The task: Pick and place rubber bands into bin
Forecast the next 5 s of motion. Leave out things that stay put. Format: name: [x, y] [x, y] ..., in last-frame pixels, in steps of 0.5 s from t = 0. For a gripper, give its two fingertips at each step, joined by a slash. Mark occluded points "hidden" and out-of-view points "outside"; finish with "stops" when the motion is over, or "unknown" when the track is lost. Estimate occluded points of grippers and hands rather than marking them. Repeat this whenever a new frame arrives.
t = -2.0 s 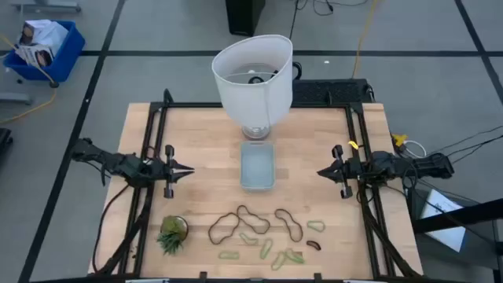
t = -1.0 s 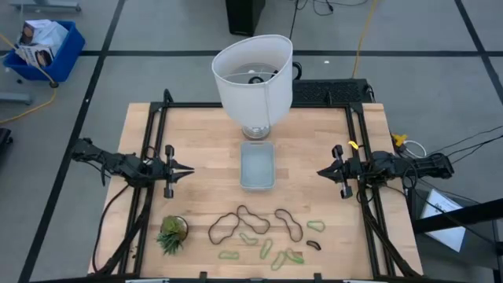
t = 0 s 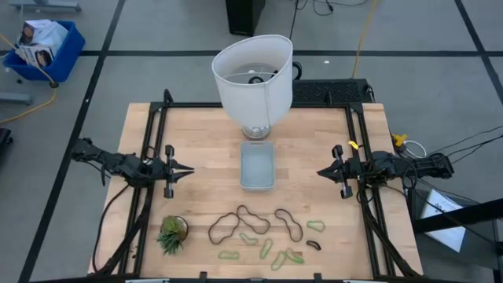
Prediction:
robot's left gripper: [194, 169]/[194, 172] [194, 169]/[194, 172] [194, 169]/[194, 172] [194, 169]/[194, 172] [194, 169]/[194, 172] [194, 169]/[194, 172] [193, 167]/[192, 170] [201, 175]/[201, 175] [226, 186]/[226, 187] [247, 206]/[247, 207] [247, 221]/[247, 222]

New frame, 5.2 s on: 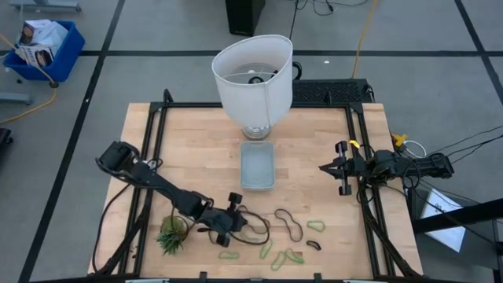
black rubber band: [253, 219] [253, 219] [253, 219] [253, 219] [254, 221] [250, 214] [242, 205] [228, 192] [235, 173] [257, 167] [263, 169]
robot's left gripper: [248, 221]/[247, 222] [254, 212]/[251, 223] [253, 206]/[250, 217] [252, 208]/[249, 218] [250, 219]/[250, 219] [253, 206]/[253, 206] [244, 191]/[244, 191] [228, 177]/[228, 177] [239, 161]/[239, 161] [262, 154]/[262, 154] [265, 159]/[265, 159]

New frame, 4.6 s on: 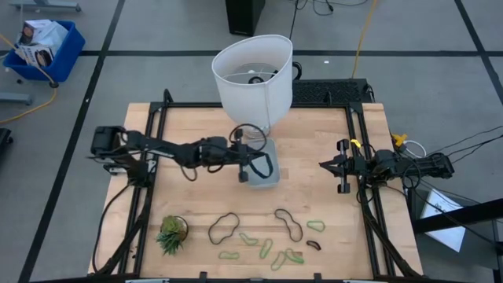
robot's left gripper: [264, 153]/[264, 153] [264, 159]/[264, 159] [260, 161]/[260, 161] [260, 161]/[260, 162] [261, 158]/[261, 166] [239, 161]/[239, 162] [218, 164]/[218, 165] [210, 171]/[210, 171] [210, 174]/[210, 174] stops
robot's right gripper: [320, 164]/[320, 164] [320, 164]/[320, 164] [320, 164]/[320, 164] [320, 164]/[320, 164] [320, 164]/[320, 164] [319, 165]/[319, 165] [319, 165]/[319, 165] [316, 167]/[316, 167] [300, 171]/[300, 170] [269, 186]/[269, 177] [269, 190]/[268, 179]

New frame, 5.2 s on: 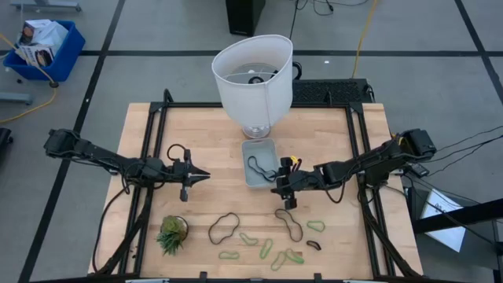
black rubber band: [263, 170] [263, 170] [263, 170] [259, 178] [260, 180] [265, 177] stops
gray-blue plastic bin: [260, 164] [260, 164] [261, 164] [259, 172] [260, 175] [265, 171] stops
robot's right gripper: [269, 188]/[269, 177] [269, 187]/[269, 176] [268, 187]/[268, 181] [264, 193]/[264, 193] [264, 196]/[264, 196] [266, 193]/[266, 193] [266, 199]/[266, 195] [261, 201]/[260, 191] [282, 207]/[281, 204] [291, 219]/[291, 219] [292, 224]/[292, 221]

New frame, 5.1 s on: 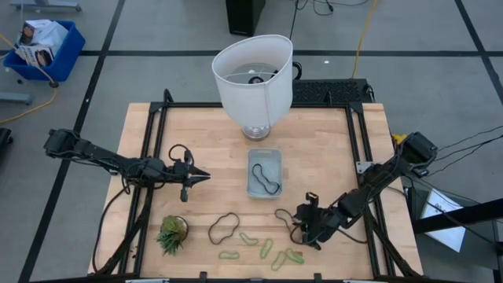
black rubber band: [289, 225] [289, 225] [289, 225] [289, 215] [289, 205] [292, 193] [298, 179] [276, 174] [263, 175] stops
robot's right gripper: [291, 224]/[292, 218] [291, 227]/[293, 214] [292, 221]/[293, 217] [286, 212]/[286, 212] [286, 196]/[286, 196] [294, 180]/[294, 180] [293, 168]/[293, 168] [271, 162]/[271, 162] [261, 161]/[261, 161] [261, 167]/[261, 167] [261, 172]/[261, 172]

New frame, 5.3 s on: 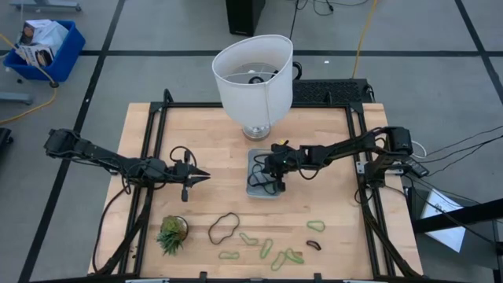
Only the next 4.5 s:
robot's left gripper: [210, 175]/[210, 178] [210, 175]/[210, 178] [210, 175]/[210, 178] [210, 175]/[210, 178] [210, 176]/[210, 178] [210, 176]/[210, 178] [215, 183]/[215, 183] [230, 208]/[230, 208] [227, 210]/[227, 215] [224, 209]/[225, 221]
robot's right gripper: [261, 171]/[261, 171] [260, 173]/[260, 167] [265, 169]/[265, 168] [280, 164]/[280, 164] [302, 168]/[302, 168] [308, 170]/[308, 170] stops

